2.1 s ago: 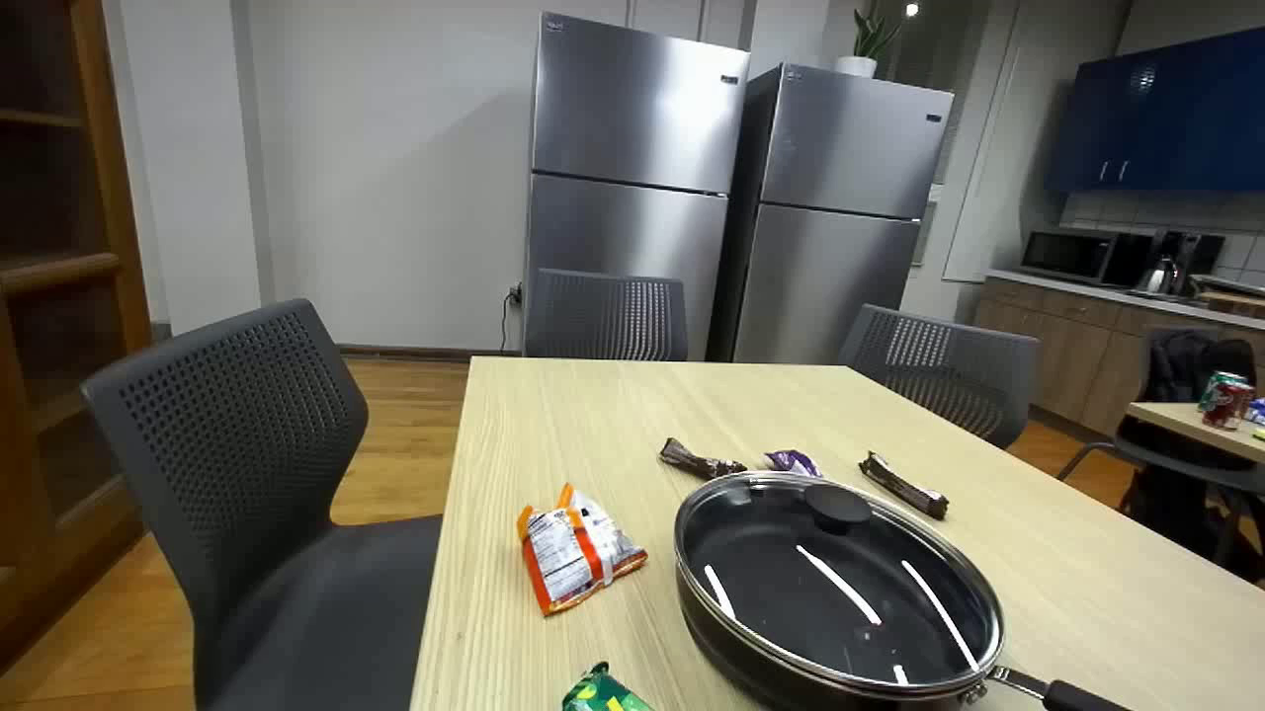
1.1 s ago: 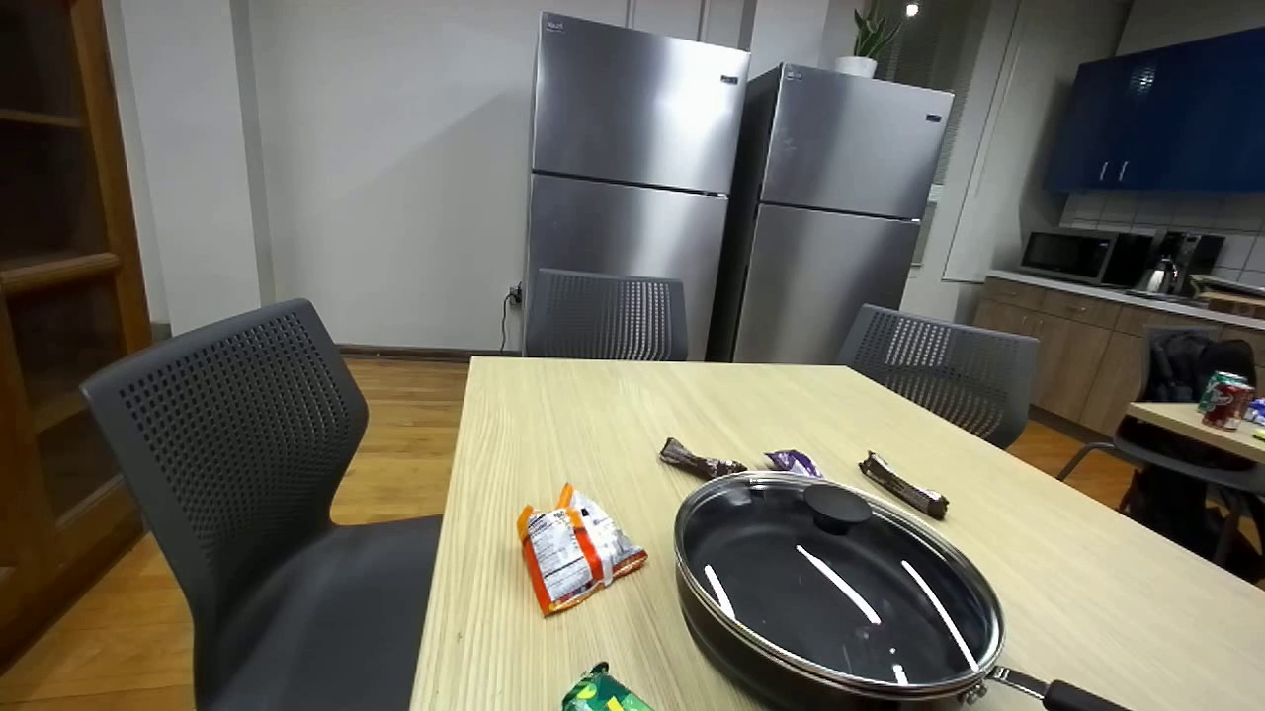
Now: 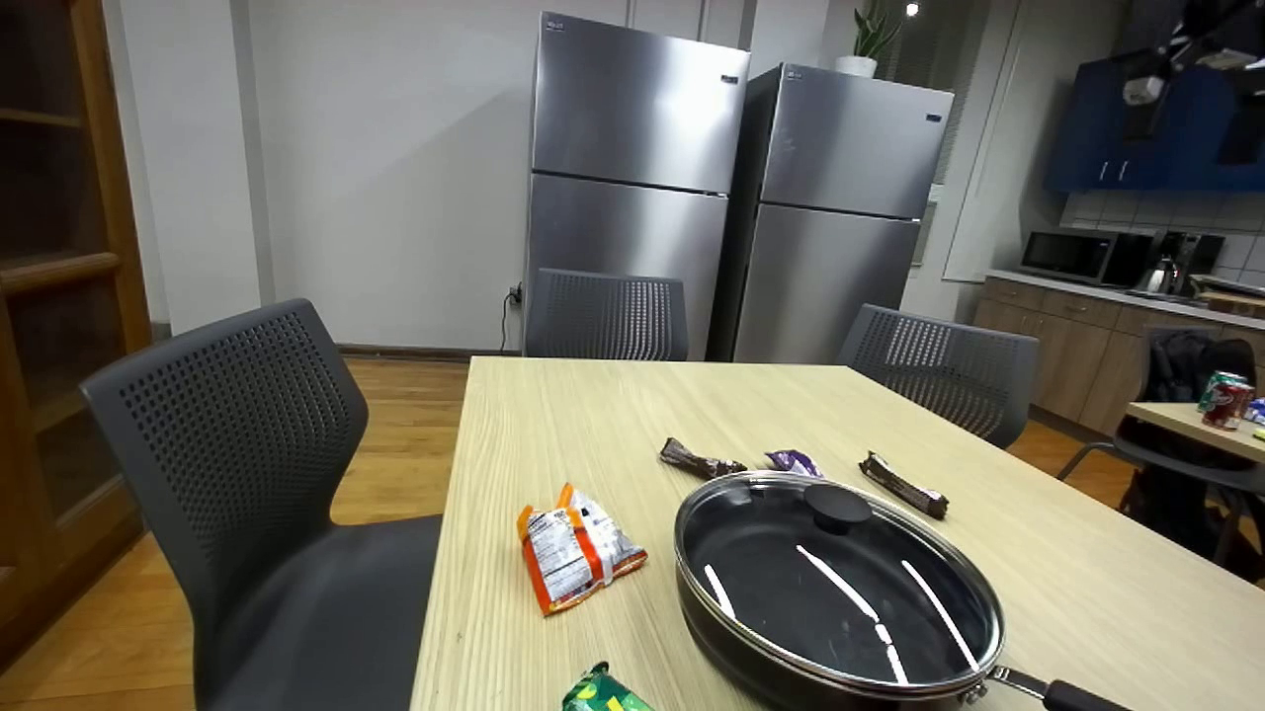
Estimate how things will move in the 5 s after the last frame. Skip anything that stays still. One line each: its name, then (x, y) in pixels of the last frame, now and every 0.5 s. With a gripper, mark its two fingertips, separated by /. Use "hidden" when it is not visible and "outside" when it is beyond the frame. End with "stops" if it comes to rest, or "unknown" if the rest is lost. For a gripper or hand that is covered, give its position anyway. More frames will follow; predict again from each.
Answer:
gripper: (1227, 163)/(1143, 144) (1152, 201)/(1056, 185) (1099, 256)/(1001, 243) (1089, 278)/(991, 267) (1090, 285)/(992, 275) (1048, 315)/(955, 308) (973, 347)/(887, 344) (929, 387)/(844, 386) (893, 445)/(806, 448) (869, 480)/(782, 485) (864, 501)/(778, 508)

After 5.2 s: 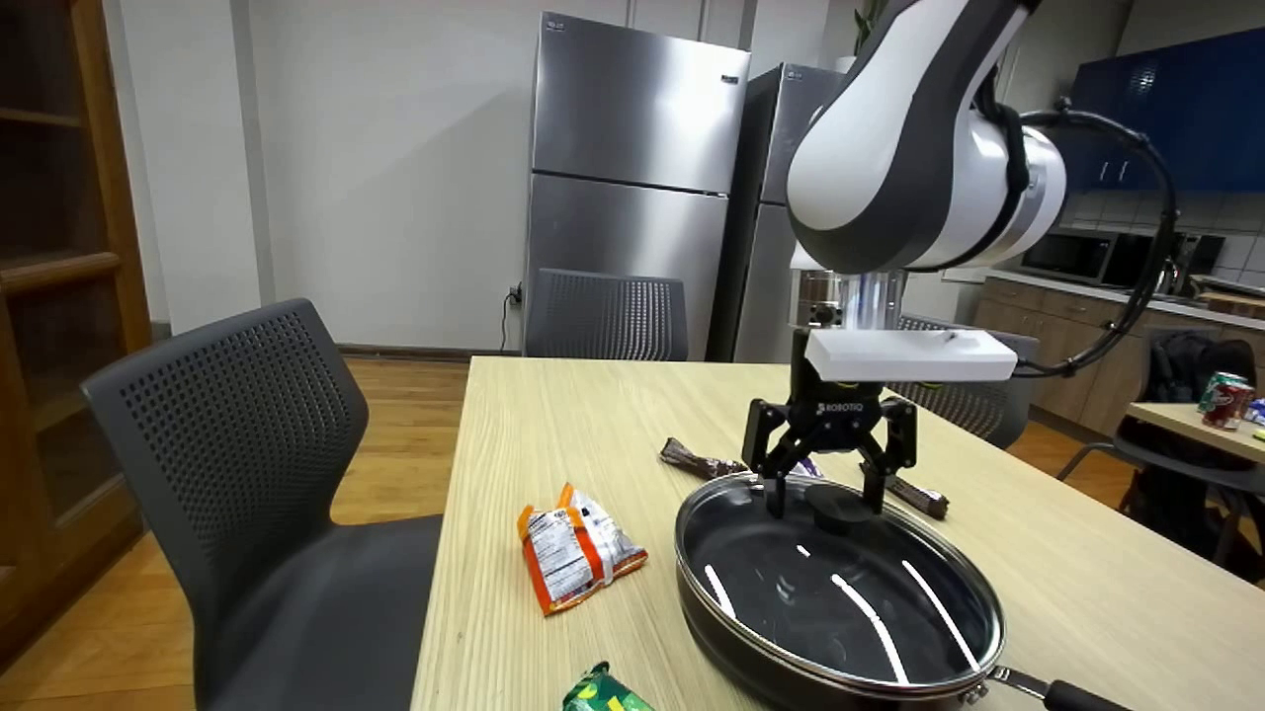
glass pan lid with black knob: (838, 583) (835, 582) (832, 581) (835, 575) (852, 547) (892, 514) (949, 499) (1006, 497) (1052, 505) (1099, 514) (1130, 526)
gripper: (865, 507)/(779, 515) (861, 516)/(782, 523) (854, 517)/(797, 523) (856, 516)/(799, 521) (872, 491)/(814, 493) (911, 464)/(852, 460) (971, 453)/(910, 442) (1040, 457)/(975, 441) (1099, 466)/(1030, 446) (1146, 479)/(1074, 456) (1162, 497)/(1091, 472)

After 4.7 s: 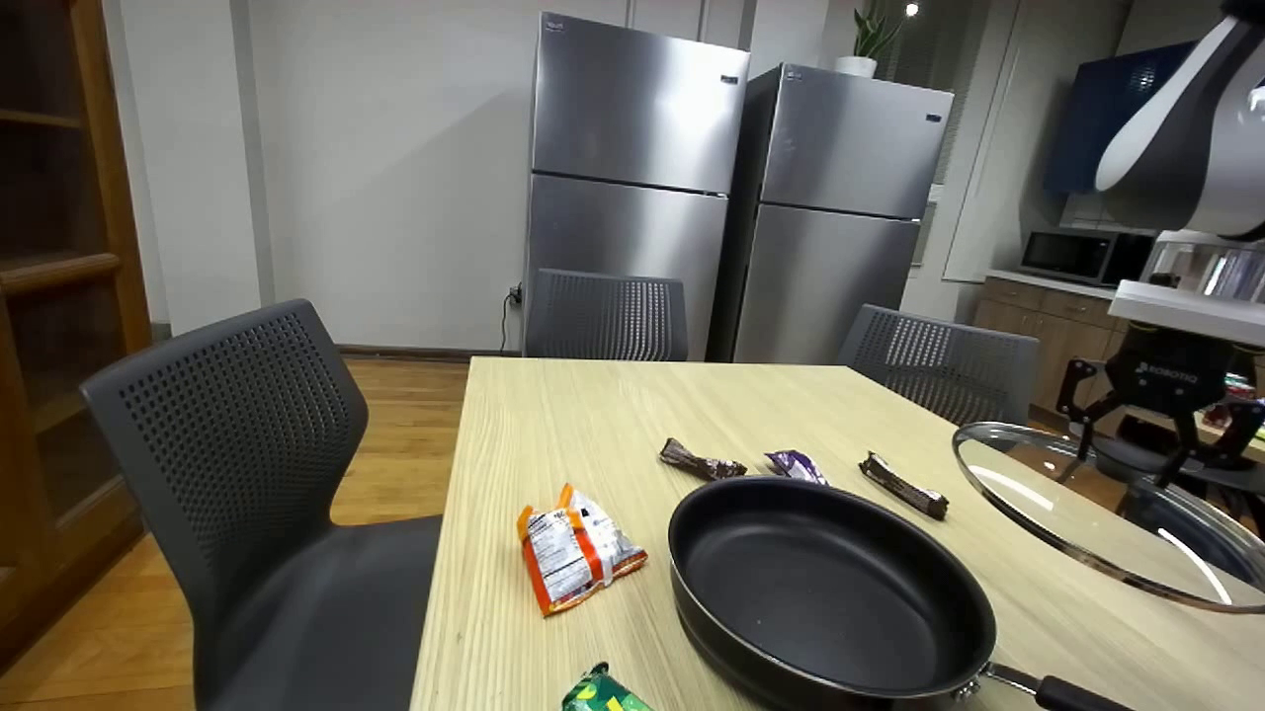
glass pan lid with black knob: (1121, 517) (1137, 534) (1134, 552) (1128, 561) (1123, 566) stops
gripper: (1155, 486)/(1083, 463) (1168, 506)/(1098, 481) (1166, 530)/(1100, 505) (1151, 537)/(1087, 512) (1145, 541)/(1081, 516) (1137, 508)/(1049, 472) (1069, 457)/(988, 425) (1028, 438)/(947, 419) (1022, 439)/(941, 422) (1015, 448)/(935, 431) (991, 461)/(915, 447)

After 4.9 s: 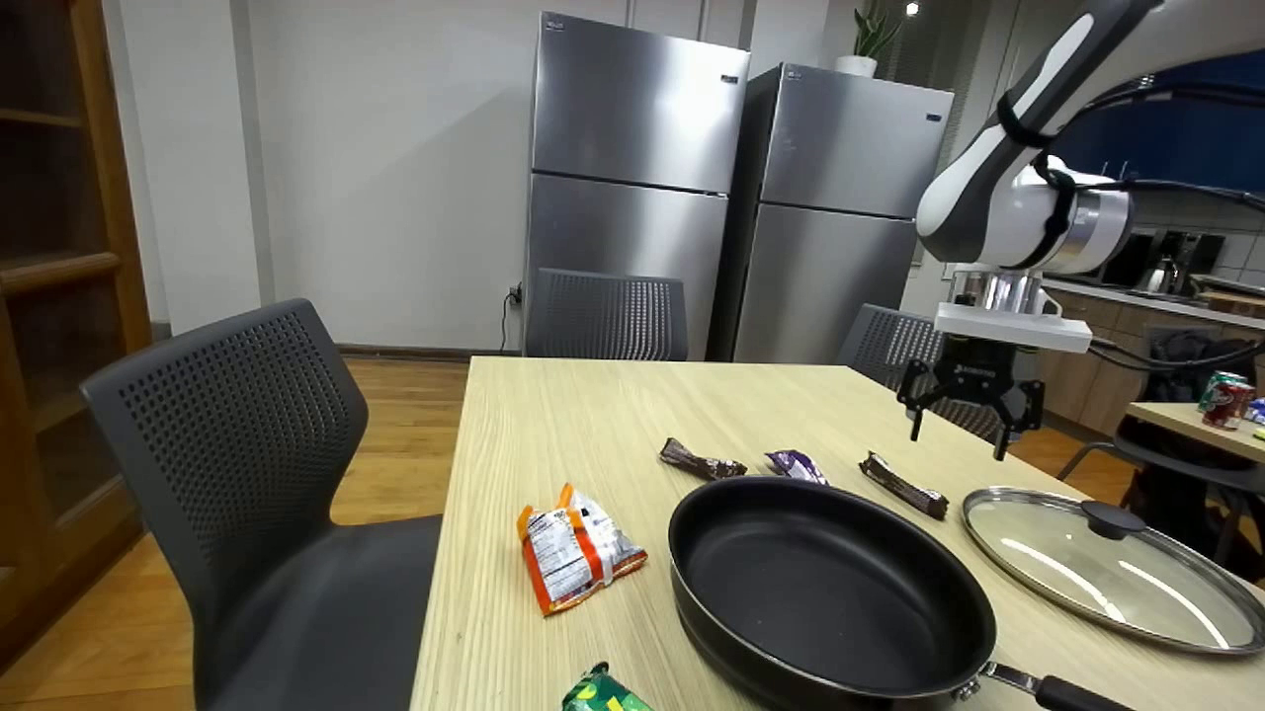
dark brown snack bar: (903, 486) (903, 486) (903, 486) (903, 486) (903, 486) (903, 486) (910, 488) (922, 489) (917, 475) (907, 456) (896, 440)
gripper: (995, 458)/(918, 442) (984, 466)/(909, 458) (966, 470)/(895, 464) (957, 470)/(887, 467) (950, 475)/(881, 472) (950, 483)/(882, 481) (943, 490)/(894, 489) (931, 494)/(916, 493) (922, 486)/(914, 485) (911, 463)/(903, 462) (901, 443)/(893, 443)

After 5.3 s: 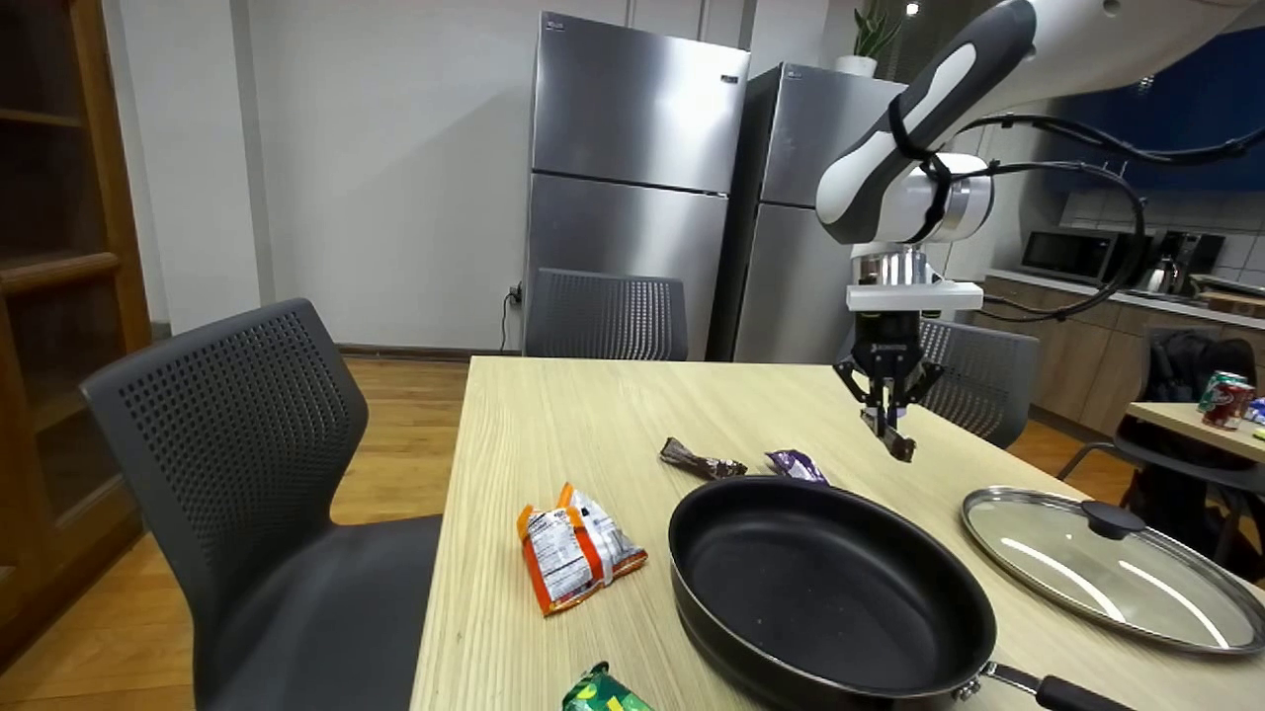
dark brown snack bar: (888, 433) (865, 445) (861, 476) (875, 508) (877, 526) (869, 537) (861, 550) (852, 569) (844, 587) stops
gripper: (891, 437)/(883, 437) (868, 446)/(859, 446) (854, 471)/(845, 471) (880, 508)/(869, 508) (874, 519)/(863, 519) (868, 532)/(858, 533) (862, 548)/(852, 549) (875, 550)/(842, 554) (909, 509)/(830, 522) (924, 467)/(845, 482) (925, 463)/(846, 477)

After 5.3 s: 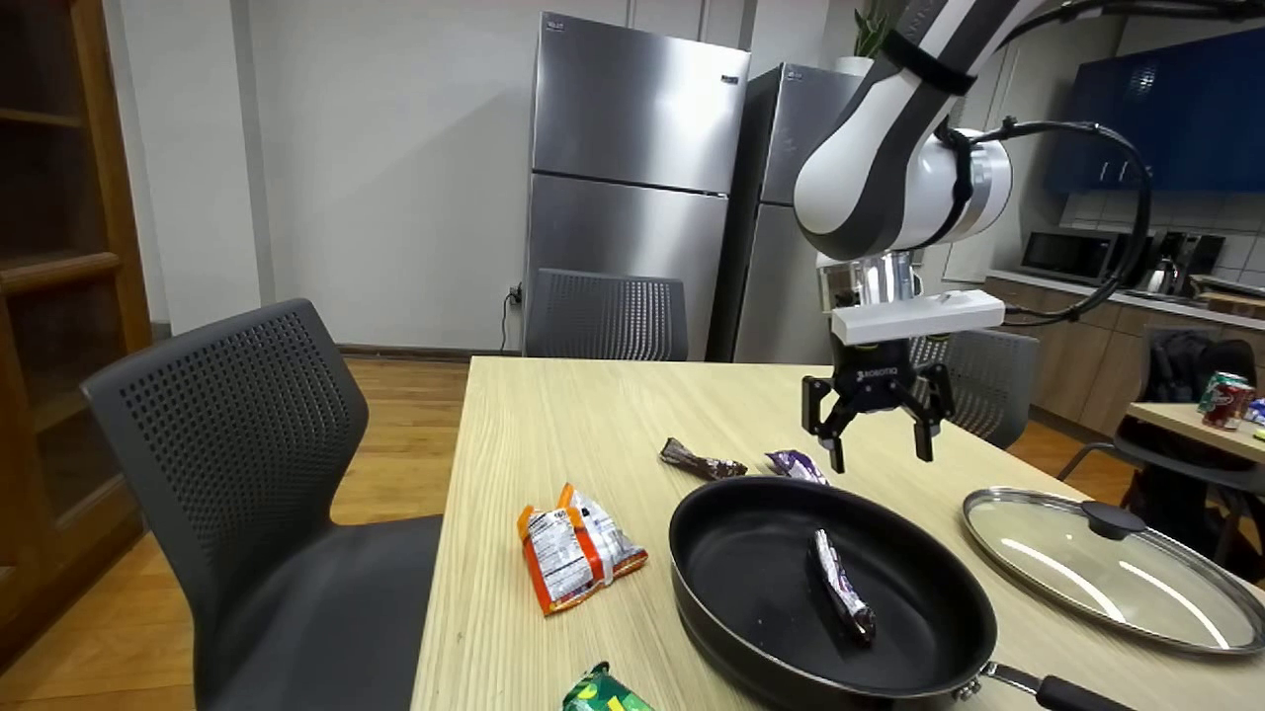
purple snack bar: (800, 474) (800, 474) (800, 474) (800, 474) (800, 474) (800, 474) (804, 474) (808, 474) (803, 461) (795, 444) (791, 434)
gripper: (920, 459)/(842, 471) (920, 447)/(846, 457) (890, 444)/(821, 454) (866, 451)/(801, 462) (852, 458)/(790, 470) (848, 465)/(787, 475) (846, 472)/(786, 482) (827, 492)/(800, 496) (816, 489)/(805, 490) (807, 458)/(797, 460) (790, 441)/(780, 443)

